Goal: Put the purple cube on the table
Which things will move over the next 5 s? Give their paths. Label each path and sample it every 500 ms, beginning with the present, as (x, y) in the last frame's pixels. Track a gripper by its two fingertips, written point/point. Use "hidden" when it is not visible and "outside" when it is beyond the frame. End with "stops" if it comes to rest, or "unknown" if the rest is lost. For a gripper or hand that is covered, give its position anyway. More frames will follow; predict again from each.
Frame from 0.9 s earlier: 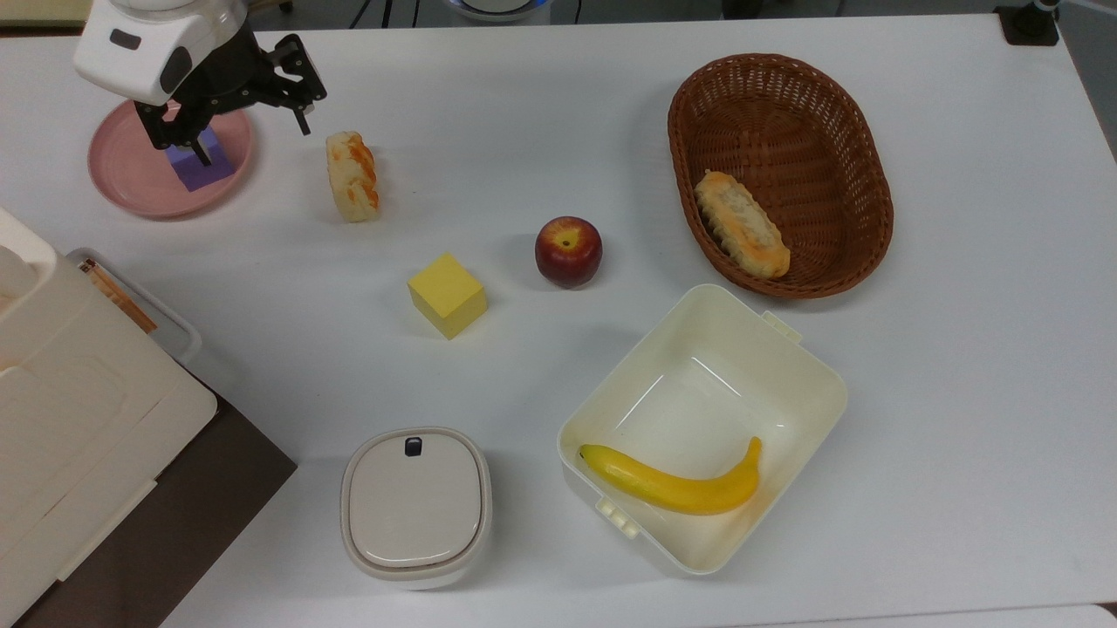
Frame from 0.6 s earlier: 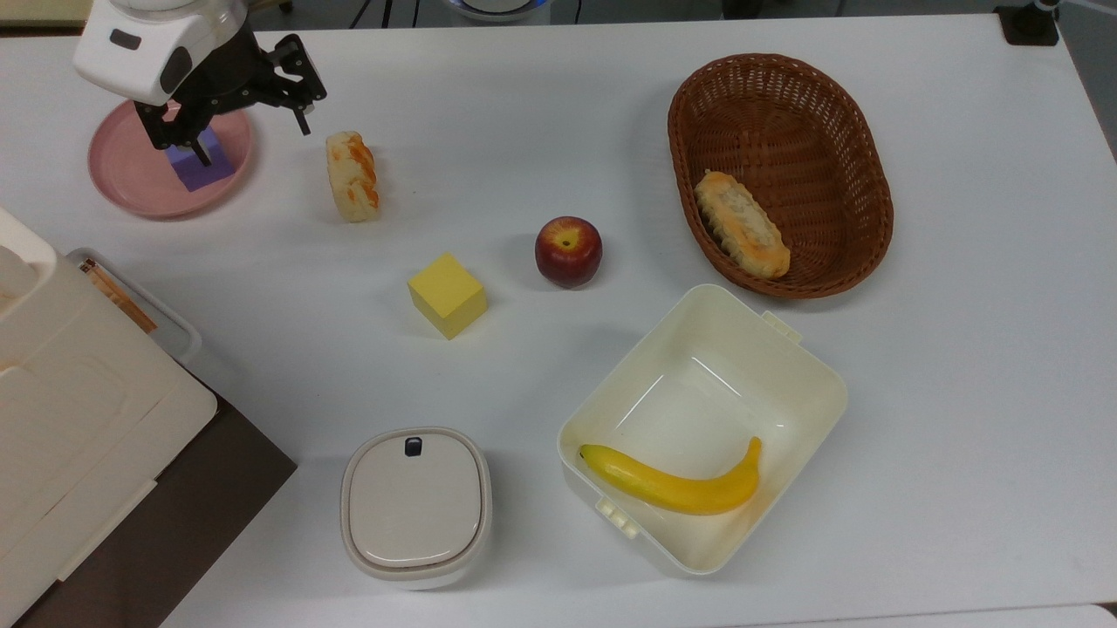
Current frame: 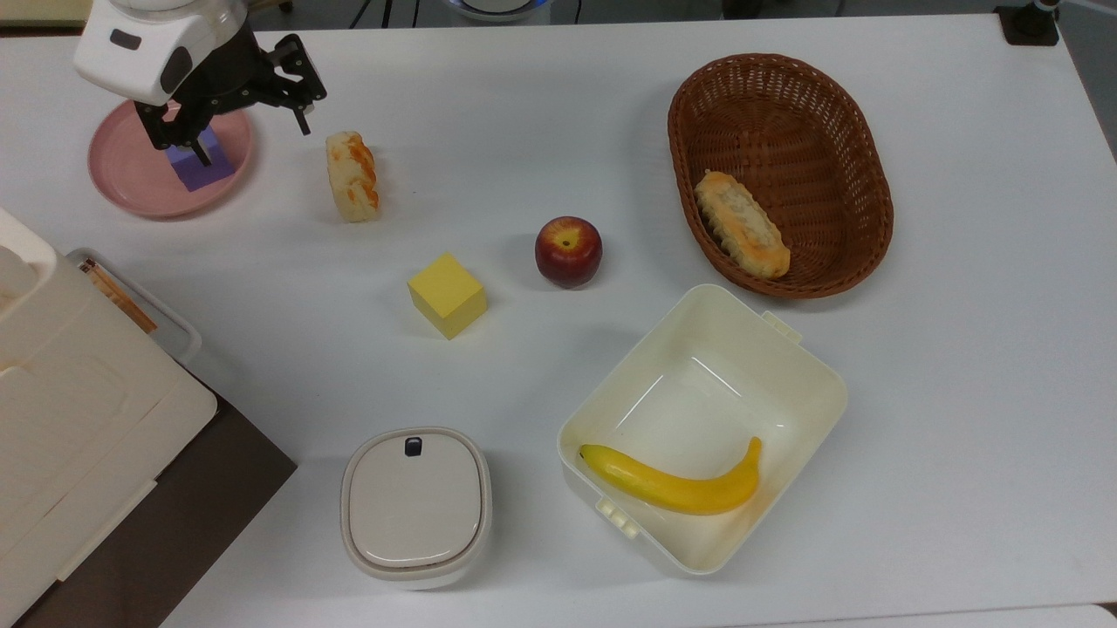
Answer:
purple cube: (194, 150) (194, 150) (194, 150) (194, 150) (194, 150) (194, 150) (194, 150) (194, 150) (194, 152) (185, 158) (239, 185)
gripper: (208, 156)/(299, 129) (212, 154)/(301, 124) (176, 121)/(266, 90) (187, 92)/(273, 59) (176, 90)/(256, 57) (132, 101)/(208, 68) (136, 125)/(203, 87) (140, 146)/(203, 108) (160, 161)/(213, 127) (149, 161)/(186, 139) (213, 191)/(253, 169)

